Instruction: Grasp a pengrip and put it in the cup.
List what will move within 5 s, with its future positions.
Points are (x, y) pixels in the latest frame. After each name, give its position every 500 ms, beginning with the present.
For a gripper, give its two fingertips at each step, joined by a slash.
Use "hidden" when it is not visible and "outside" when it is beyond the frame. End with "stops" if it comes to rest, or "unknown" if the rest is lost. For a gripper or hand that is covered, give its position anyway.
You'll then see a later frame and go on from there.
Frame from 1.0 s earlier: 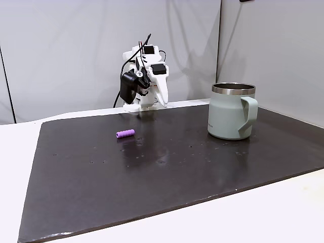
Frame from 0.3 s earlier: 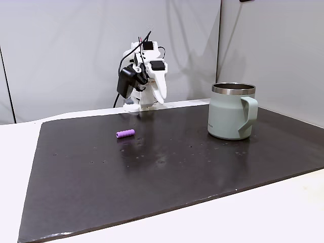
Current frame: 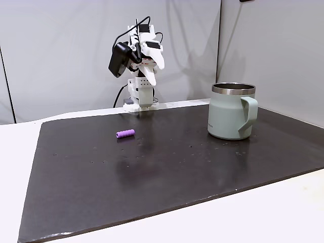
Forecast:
purple pen grip: (126, 134) (126, 134) (126, 134) (126, 134) (125, 133) (129, 126) (152, 94) (178, 66) (207, 58) hidden hidden
white robot gripper: (162, 69)/(154, 85) (142, 66)/(134, 79) (141, 104)/(131, 104) (133, 127)/(124, 122) (127, 140)/(121, 132) (129, 130)/(127, 126) (153, 96)/(151, 94) (180, 68)/(177, 66) (214, 59)/(207, 60) (237, 55)/(220, 64) (256, 52)/(230, 68)

